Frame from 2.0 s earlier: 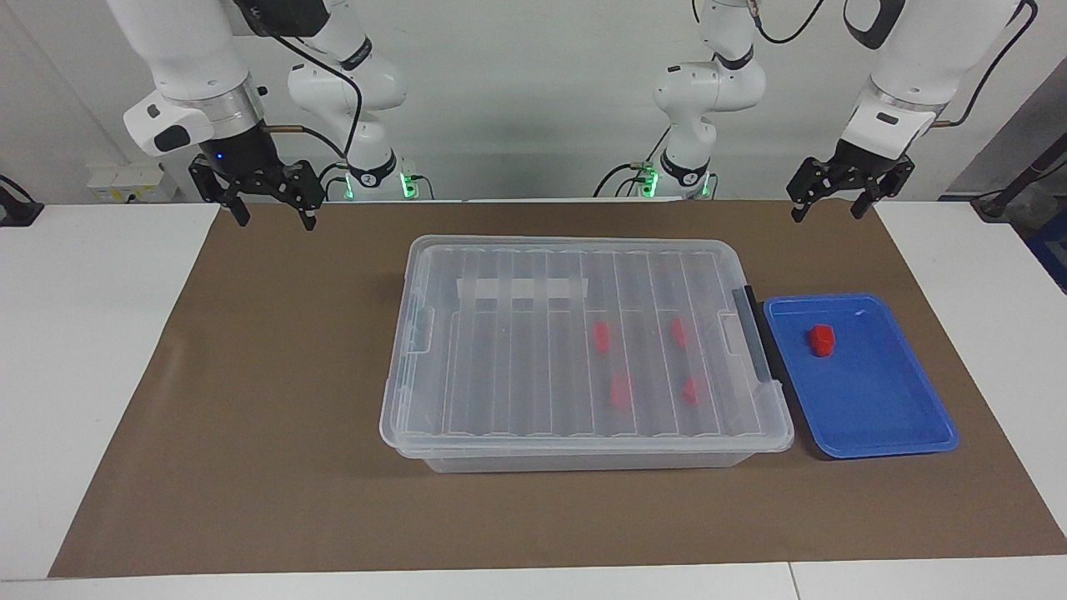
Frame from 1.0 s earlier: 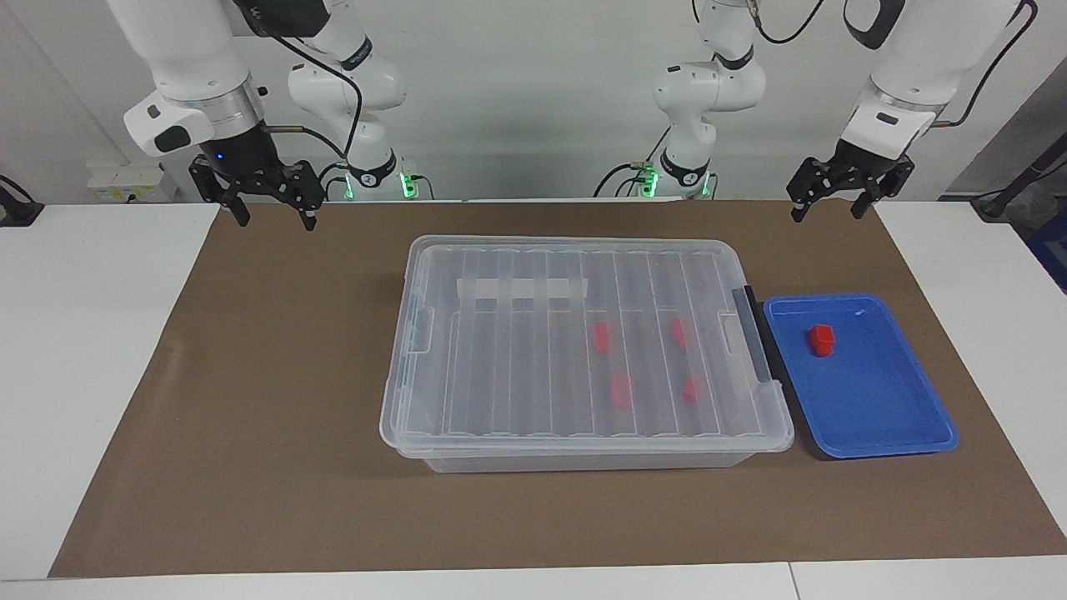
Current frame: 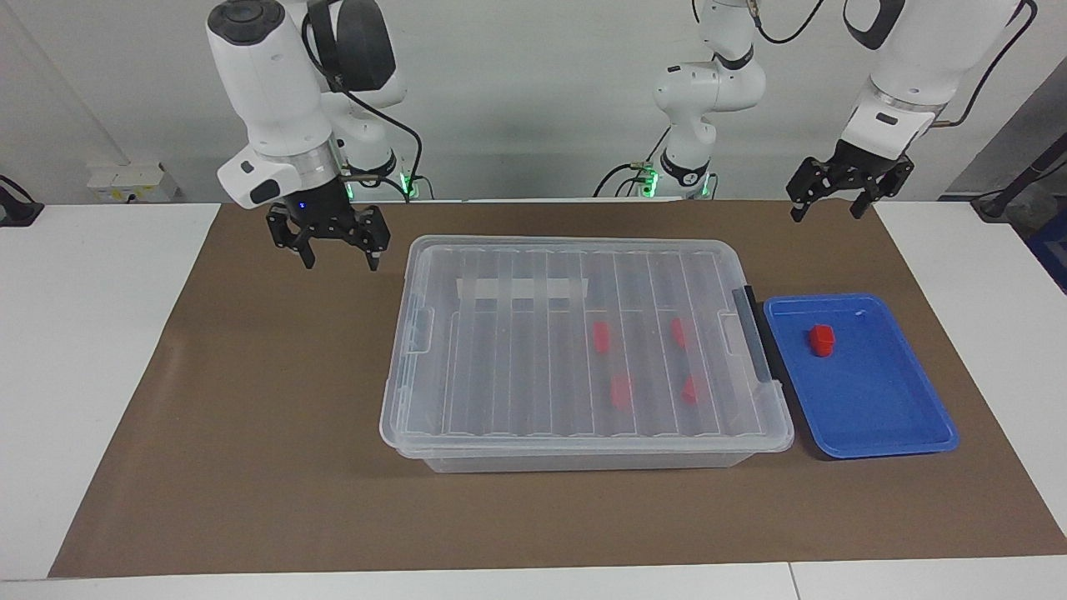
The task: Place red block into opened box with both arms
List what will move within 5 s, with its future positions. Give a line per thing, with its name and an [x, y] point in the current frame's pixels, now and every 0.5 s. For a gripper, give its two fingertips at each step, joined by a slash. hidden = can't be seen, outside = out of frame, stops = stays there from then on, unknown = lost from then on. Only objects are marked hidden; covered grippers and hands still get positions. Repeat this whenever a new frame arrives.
clear plastic lid: [579, 342] [579, 342] [579, 342] [577, 342] [533, 342] [492, 340] [461, 340] [438, 340] stops
red block: [822, 340] [822, 340] [822, 340] [822, 340] [822, 340] [822, 340] [822, 340] [825, 339] [835, 337] [817, 283] [711, 291]
robot's left gripper: [801, 218]/[856, 214] [808, 218]/[862, 213] [805, 217]/[859, 212] [834, 240]/[886, 233] [842, 318]/[890, 318] [819, 337]/[864, 337] [809, 338]/[852, 341] [813, 342]/[839, 343] [825, 336]/[841, 337] [813, 280]/[830, 277] [698, 295]/[714, 289]
robot's right gripper: [319, 271]/[378, 273] [354, 317]/[409, 318] [362, 325]/[416, 327] [350, 328]/[404, 329] [305, 337]/[361, 331] [265, 340]/[322, 327] [230, 342]/[287, 322] [217, 341]/[274, 320] [213, 321]/[273, 305] [220, 274]/[281, 272] [231, 263]/[293, 265]

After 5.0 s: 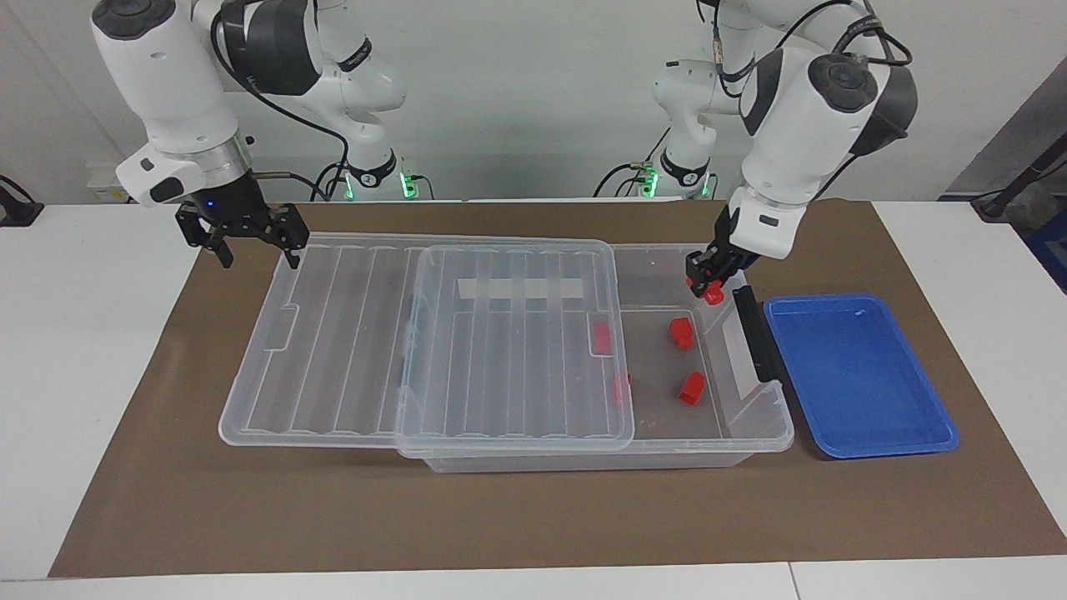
red block: [712, 290] [684, 334] [656, 344] [660, 356] stops
robot's left gripper: [699, 294]/[715, 288] [674, 338]/[688, 332] [646, 355]/[661, 351] [649, 361]/[663, 357] [650, 361]/[664, 357] [647, 362]/[666, 357] [653, 350]/[676, 342] [675, 305]/[701, 296] [764, 264]/[808, 255] [803, 245]/[857, 238] [800, 240]/[853, 234]
robot's right gripper: [231, 263]/[293, 265] [238, 261]/[300, 262] [238, 251]/[300, 252] [231, 233]/[294, 234] [233, 235]/[296, 236] [232, 238]/[295, 239] [226, 247]/[289, 248] [224, 279]/[285, 281] [192, 312]/[234, 315] [216, 337]/[216, 337] [225, 355]/[225, 355]

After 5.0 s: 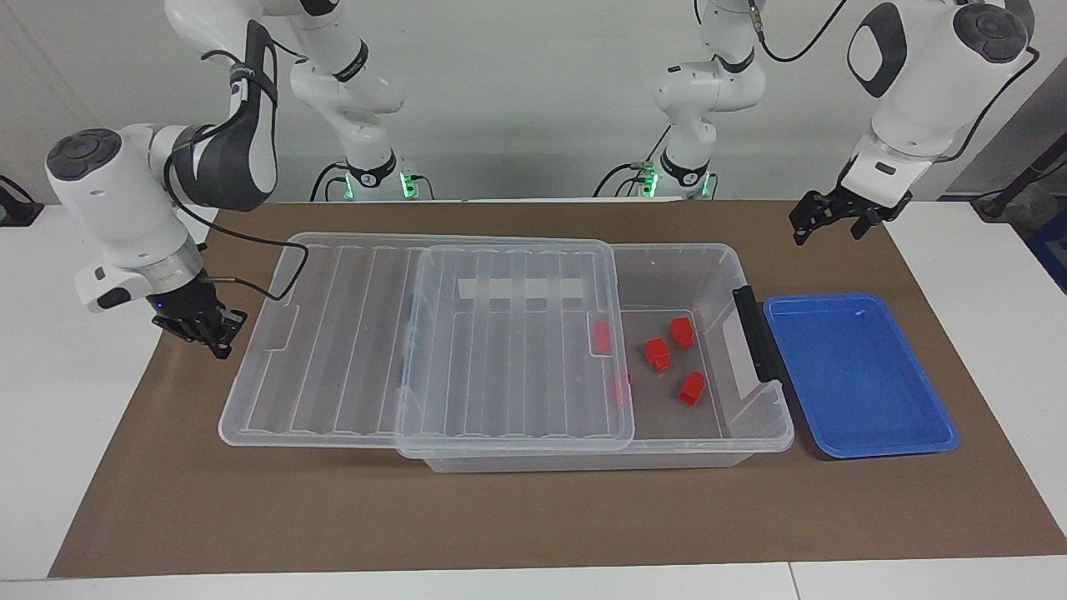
clear plastic lid: [438, 340] [438, 340] [449, 340] [499, 340] [532, 340] [555, 340] [573, 341] stops
robot's left gripper: [800, 240]/[853, 234] [788, 240]/[841, 234] [811, 233]/[865, 226] [822, 221]/[875, 213] [821, 218]/[875, 211] [816, 218]/[871, 212] [819, 241]/[874, 235] [823, 237]/[878, 231] [829, 232]/[884, 225] [818, 229]/[873, 223] [815, 224]/[869, 218]
robot's right gripper: [224, 354]/[225, 354] [234, 358]/[235, 358] [264, 360]/[264, 360] [311, 358]/[312, 358] [350, 353]/[351, 353] [372, 349]/[372, 349] [388, 344]/[389, 344] [389, 343]/[390, 343] [357, 320]/[357, 320] [297, 299]/[324, 299] [248, 261]/[306, 264]

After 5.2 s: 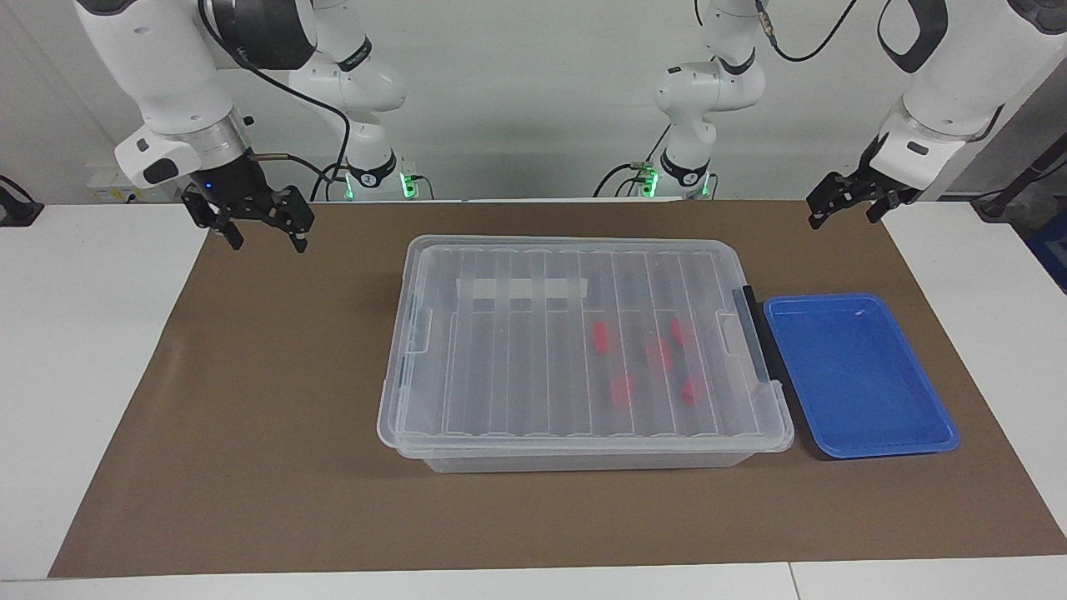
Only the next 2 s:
robot's right gripper: [241, 244]/[300, 248] [241, 224]/[300, 228] stops

